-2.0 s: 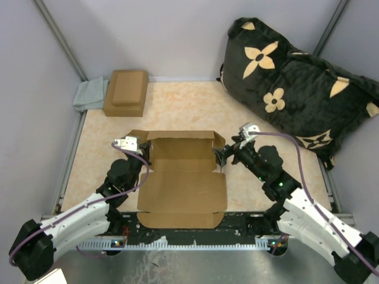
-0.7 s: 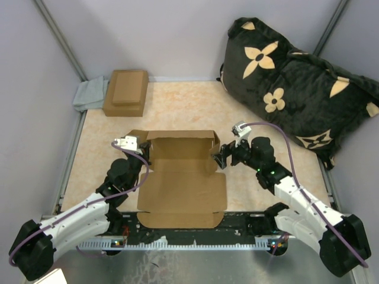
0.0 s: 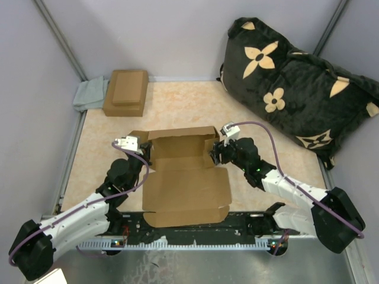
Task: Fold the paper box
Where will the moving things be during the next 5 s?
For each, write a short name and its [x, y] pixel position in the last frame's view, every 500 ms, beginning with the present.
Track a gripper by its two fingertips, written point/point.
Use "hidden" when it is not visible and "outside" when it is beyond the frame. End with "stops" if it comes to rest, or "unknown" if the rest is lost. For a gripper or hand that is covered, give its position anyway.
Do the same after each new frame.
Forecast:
brown cardboard box: [185, 176] [188, 175] [189, 175] [191, 173] [195, 170] [199, 168] [200, 167] [201, 171] stops
robot's left gripper: [150, 142]/[150, 142] [154, 142]/[154, 142] [155, 143]/[155, 143] [155, 143]/[155, 143] [142, 134]/[148, 135] [133, 123]/[141, 122] [135, 122]/[140, 120] [148, 138]/[153, 138] [153, 148]/[158, 148] [160, 154]/[165, 155] [161, 152]/[168, 153]
robot's right gripper: [209, 151]/[219, 145] [208, 148]/[217, 143] [212, 146]/[215, 144] [217, 141]/[217, 141] [226, 140]/[226, 140] [233, 142]/[233, 142] [233, 140]/[233, 140] [229, 141]/[229, 141] [228, 140]/[228, 140] stops

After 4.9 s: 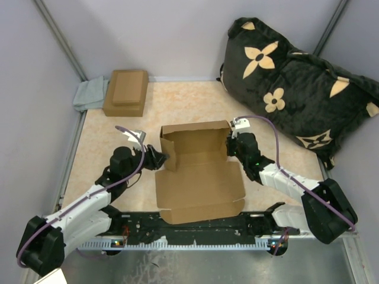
brown cardboard box: [200, 173] [194, 172] [195, 176] [195, 176] [195, 175] [196, 175] [197, 176] [196, 174] [196, 172] [197, 170] [193, 164]
robot's left gripper: [162, 153]/[168, 155] [159, 148]/[167, 149] [155, 145]/[166, 146] [160, 145]/[160, 145] [161, 143]/[161, 143] [161, 146]/[163, 146] [160, 148]/[166, 149] [158, 151]/[163, 151] [162, 149]/[162, 149] [163, 147]/[163, 147] [163, 146]/[163, 146]
robot's right gripper: [227, 141]/[227, 141] [225, 142]/[225, 142] [223, 143]/[223, 143] [222, 144]/[222, 144] [224, 144]/[224, 144] [223, 142]/[223, 142] [223, 141]/[223, 141] [222, 140]/[222, 140] [218, 140]/[222, 139] [223, 138]/[223, 138] [218, 140]/[224, 139]

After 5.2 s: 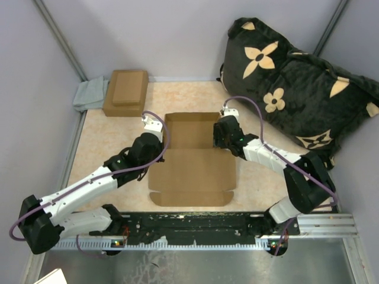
brown cardboard box: [192, 162] [192, 160] [192, 160] [192, 160] [190, 148] [188, 133] [190, 132] [189, 136] [187, 145] stops
robot's left gripper: [162, 146]/[162, 146] [157, 142]/[158, 142] [153, 151]/[155, 151] [154, 154]/[156, 154] [156, 155]/[158, 155] [163, 156]/[166, 156] [165, 160]/[168, 160] [163, 162]/[167, 162] [163, 163]/[166, 163] [161, 164]/[165, 164] [159, 165]/[165, 165]
robot's right gripper: [215, 140]/[226, 140] [212, 105]/[225, 102] [195, 112]/[204, 106] [189, 117]/[196, 109] [207, 117]/[210, 115] [219, 158]/[228, 157] [213, 141]/[223, 139] [214, 153]/[216, 152] [192, 161]/[198, 158] [211, 132]/[222, 130] [216, 138]/[217, 138]

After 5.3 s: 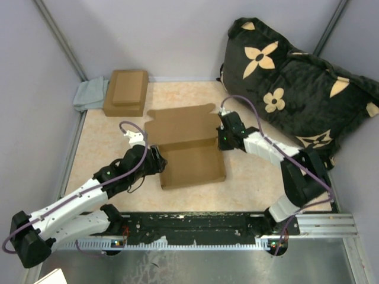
brown cardboard box: [187, 146] [192, 153] [192, 153] [190, 154] [189, 153] [186, 154] [185, 150] stops
robot's left gripper: [155, 162]/[165, 160] [139, 150]/[151, 144] [149, 147]/[159, 142] [153, 137]/[162, 133] [158, 137]/[160, 136] [153, 139]/[153, 139] [151, 134]/[151, 134] stops
robot's right gripper: [219, 147]/[220, 147] [225, 159]/[225, 159] [224, 159]/[224, 159] [222, 159]/[222, 159] [220, 159]/[221, 159] [218, 146]/[230, 145] [225, 127]/[240, 127] [219, 123]/[229, 121] [214, 121]/[221, 119] [216, 119]/[218, 118] [213, 121]/[217, 120]

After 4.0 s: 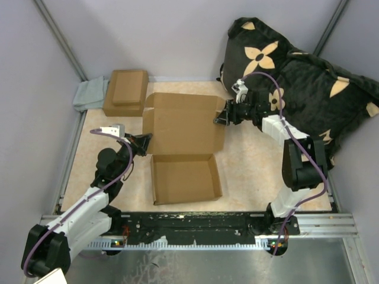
brown cardboard box: [184, 146] [185, 147] [186, 148] [188, 147] [192, 137] [192, 139] [192, 140] [192, 142] [190, 141] [189, 135] [192, 127]
robot's left gripper: [151, 133]/[151, 133] [151, 133]/[151, 133] [152, 132]/[152, 132] [149, 131]/[154, 132] [135, 110]/[150, 110] [142, 115]/[156, 118] [153, 114]/[153, 114] [157, 117]/[158, 118] [158, 116]/[158, 116] [156, 114]/[156, 114] [157, 109]/[157, 109]
robot's right gripper: [214, 121]/[221, 119] [216, 119]/[218, 118] [213, 121]/[216, 120] [218, 124]/[218, 124] [224, 115]/[224, 115] [224, 118]/[224, 117] [223, 119]/[224, 119] [223, 121]/[224, 121] [222, 122]/[226, 120] [225, 126]/[225, 126] [223, 110]/[223, 110]

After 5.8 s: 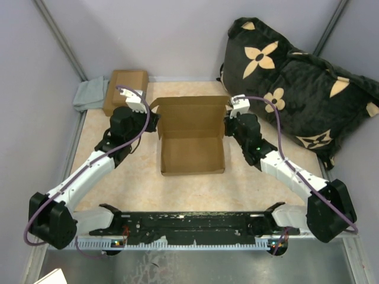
brown cardboard box: [192, 134] [192, 139] [193, 145] [195, 147] [195, 146] [191, 154] [191, 160] [191, 163] [191, 163] [191, 158] [193, 150]
robot's left gripper: [160, 115]/[160, 115] [158, 124]/[158, 124] [160, 130]/[161, 130] [163, 130]/[163, 130] [163, 130]/[164, 130] [157, 144]/[163, 144] [142, 162]/[148, 161] [151, 158]/[160, 156] [155, 168]/[164, 165] [161, 159]/[169, 157] [155, 137]/[165, 134]
robot's right gripper: [224, 118]/[224, 118] [221, 122]/[222, 122] [223, 129]/[223, 129] [224, 130]/[224, 130] [224, 129]/[224, 129] [219, 145]/[223, 144] [226, 164]/[238, 161] [215, 154]/[233, 152] [214, 162]/[226, 162] [211, 154]/[220, 154] [215, 130]/[232, 130]

